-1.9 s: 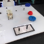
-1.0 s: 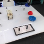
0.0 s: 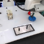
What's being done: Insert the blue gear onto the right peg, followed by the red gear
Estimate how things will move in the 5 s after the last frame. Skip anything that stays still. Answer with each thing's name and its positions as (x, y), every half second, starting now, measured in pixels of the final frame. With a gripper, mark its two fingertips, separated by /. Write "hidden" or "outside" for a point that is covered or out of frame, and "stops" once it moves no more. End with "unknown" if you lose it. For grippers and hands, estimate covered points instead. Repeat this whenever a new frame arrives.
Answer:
blue gear: (32, 18) (32, 18) (32, 18) (32, 18) (33, 18) (35, 18) (36, 16) (35, 17) (33, 19) (31, 21) (29, 24)
robot gripper: (33, 17)/(43, 16) (31, 20)/(41, 18) (30, 21)/(40, 19) (29, 20)/(39, 18) (30, 20)/(38, 19) (31, 19)/(38, 18) (32, 18)/(39, 17) (31, 19)/(39, 17) (29, 21)/(38, 19) (27, 23)/(36, 22) (24, 26)/(33, 24)

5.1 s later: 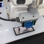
blue gear: (28, 25) (28, 27) (28, 28) (27, 28) stops
red gear: hidden hidden hidden hidden hidden (30, 13) (30, 13) (30, 13) (30, 13) (30, 13) (31, 12)
robot gripper: (24, 27)/(33, 25) (23, 29)/(32, 27) (23, 29)/(33, 27) (23, 28)/(34, 26) (22, 22)/(35, 20) (23, 18)/(34, 16) (25, 16)/(35, 14) (27, 14)/(36, 12) (27, 13)/(36, 12) (26, 14)/(35, 13) (28, 14)/(34, 13)

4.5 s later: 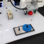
red gear: (30, 13) (31, 12) (32, 12) (33, 9) (33, 9) (33, 9) (34, 12) (33, 17) (31, 22) (29, 24) (29, 25)
robot gripper: (26, 14)/(35, 13) (28, 14)/(34, 13) (30, 13)/(34, 12) (31, 11)/(35, 10) (30, 10)/(36, 10) (30, 11)/(36, 10) (30, 13)/(37, 12) (30, 19)/(37, 18) (28, 24)/(35, 22) (26, 26)/(33, 24) (25, 27)/(32, 25)

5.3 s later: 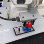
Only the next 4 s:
red gear: (29, 24) (29, 24) (28, 25) (29, 25) (29, 24) (29, 24) (29, 24) (28, 26) (27, 27)
robot gripper: (25, 26)/(32, 25) (25, 26)/(32, 24) (25, 26)/(32, 25) (26, 26)/(32, 25) (26, 26)/(32, 25) (26, 26)/(33, 24) (26, 26)/(32, 24) (25, 27)/(31, 26) (23, 29)/(32, 27)

